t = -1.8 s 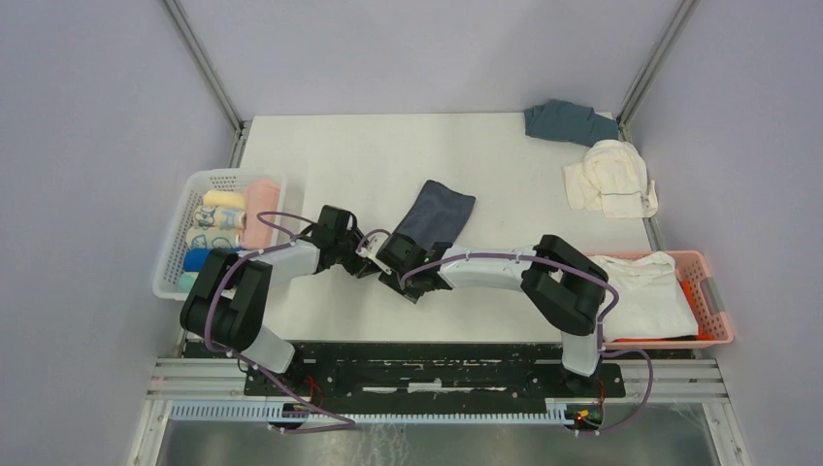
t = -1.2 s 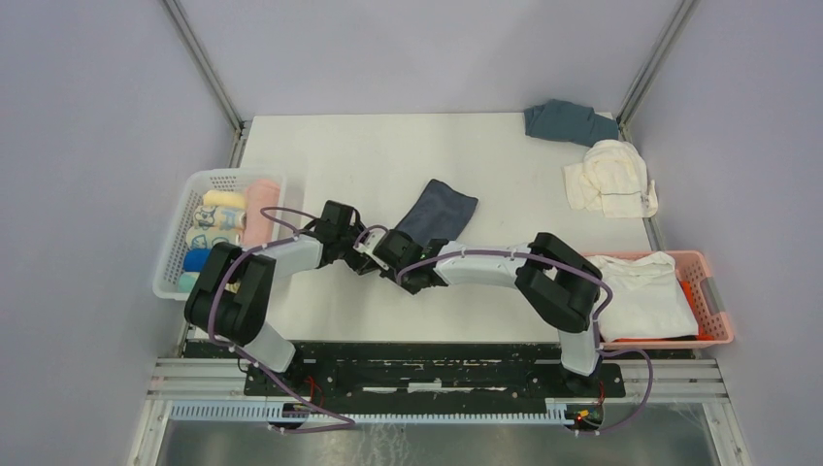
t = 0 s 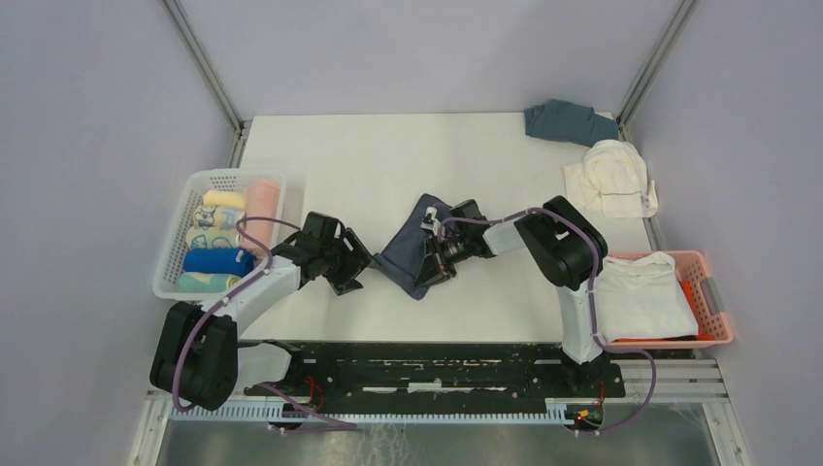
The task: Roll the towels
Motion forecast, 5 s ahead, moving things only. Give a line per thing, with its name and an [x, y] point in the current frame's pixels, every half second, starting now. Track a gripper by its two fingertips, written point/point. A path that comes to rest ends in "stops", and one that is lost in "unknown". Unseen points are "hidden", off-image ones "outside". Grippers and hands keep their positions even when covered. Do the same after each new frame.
dark blue-grey towel: [417, 246] [419, 242] [420, 240] [424, 237] [424, 239] [420, 243] [417, 248] [424, 241] [426, 239] [427, 237] [432, 234]
robot's left gripper: [362, 284]/[381, 266] [372, 273]/[386, 260] [380, 266]/[391, 255] [381, 265]/[392, 255] [381, 265]/[392, 255] [376, 270]/[390, 257] [371, 277]/[388, 259] [382, 266]/[398, 248] [392, 250]/[400, 241] stops
robot's right gripper: [415, 287]/[415, 287] [416, 282]/[416, 282] [420, 276]/[425, 277] [407, 277]/[420, 263] [411, 284]/[421, 269] [407, 286]/[407, 286] [412, 283]/[412, 283] [421, 276]/[421, 276] [422, 271]/[423, 271] [415, 268]/[426, 259] [411, 278]/[423, 260]

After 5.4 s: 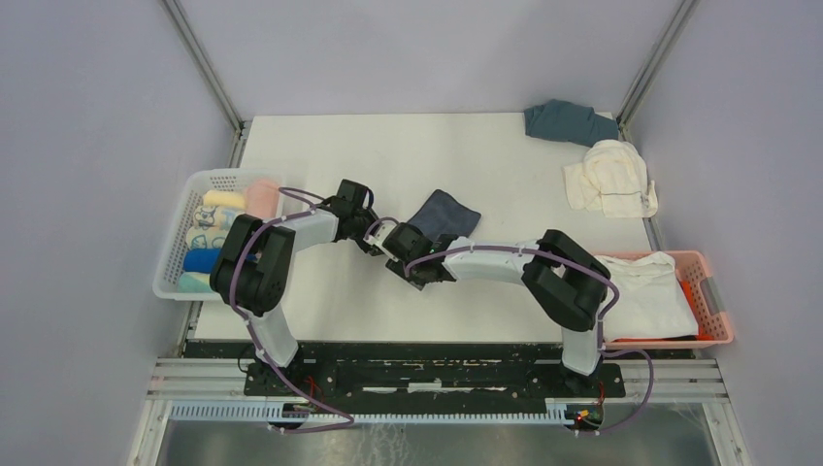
dark blue-grey towel: [432, 234] [420, 244] [409, 257] [410, 256] [412, 253] [415, 251] [416, 251] [418, 247] [401, 266] [405, 264] [409, 260]
robot's left gripper: [394, 250]/[399, 244] [376, 269]/[388, 257] [355, 270]/[376, 252] [369, 270]/[389, 252] [377, 265]/[390, 253] [379, 262]/[393, 251] [380, 262]/[394, 251] [381, 261]/[396, 249] [359, 270]/[381, 253] [367, 273]/[388, 258] [379, 268]/[394, 256]
robot's right gripper: [417, 276]/[426, 263] [409, 288]/[410, 287] [406, 285]/[407, 285] [408, 283]/[408, 283] [411, 277]/[414, 278] [403, 274]/[416, 260] [403, 288]/[414, 269] [412, 278]/[415, 272] [404, 290]/[406, 288] [407, 285]/[409, 285] [414, 275]/[423, 272]

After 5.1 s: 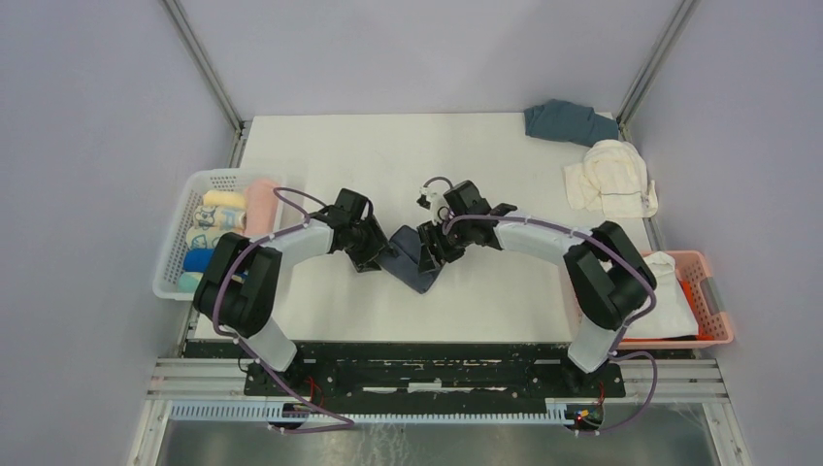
dark blue-grey towel: [410, 259] [409, 262] [408, 262] [403, 265] [403, 269] [403, 270] [399, 273] [395, 266] [393, 265] [390, 264] [377, 252]
robot's left gripper: [380, 267]/[396, 255] [381, 265]/[398, 254] [382, 262]/[401, 249] [364, 262]/[387, 245] [372, 272]/[391, 259] [377, 269]/[395, 256] [377, 269]/[396, 255] [364, 271]/[387, 250] [372, 284]/[389, 260] [385, 275]/[397, 257] [387, 264]/[392, 256]
robot's right gripper: [418, 271]/[430, 265] [405, 287]/[416, 270] [416, 278]/[420, 272] [404, 284]/[408, 281] [404, 284]/[409, 284] [407, 277]/[420, 262] [408, 291]/[418, 273] [407, 283]/[412, 274] [395, 284]/[401, 278] [393, 282]/[399, 278] [397, 279]/[410, 273]

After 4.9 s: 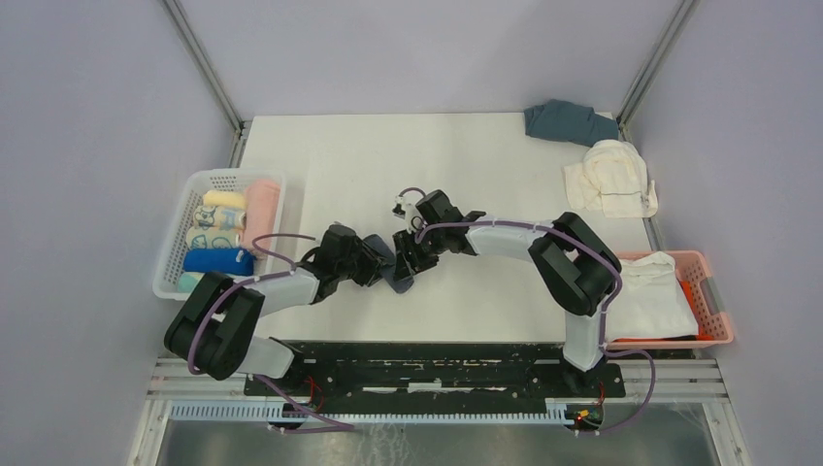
dark blue-grey towel: [388, 263] [321, 200] [242, 174] [231, 181] [228, 188] [228, 193] [227, 196] [227, 199] [226, 200] hidden [226, 198]
robot's left gripper: [389, 268]/[393, 261] [337, 205]/[340, 196] [243, 181]/[244, 171] [230, 182]/[231, 172] [228, 195]/[230, 186] [224, 206]/[229, 188] [226, 211]/[233, 186] [223, 216]/[233, 185] [220, 204]/[233, 171] [252, 184]/[288, 168] [221, 217]/[261, 200]
robot's right gripper: [395, 279]/[405, 275] [422, 263]/[446, 249] [434, 268]/[460, 253] [436, 272]/[462, 256] [437, 275]/[463, 259] [437, 276]/[462, 260] [436, 275]/[462, 259] [440, 266]/[466, 250] [460, 244]/[492, 230] [524, 205]/[567, 201] [540, 194]/[585, 194]

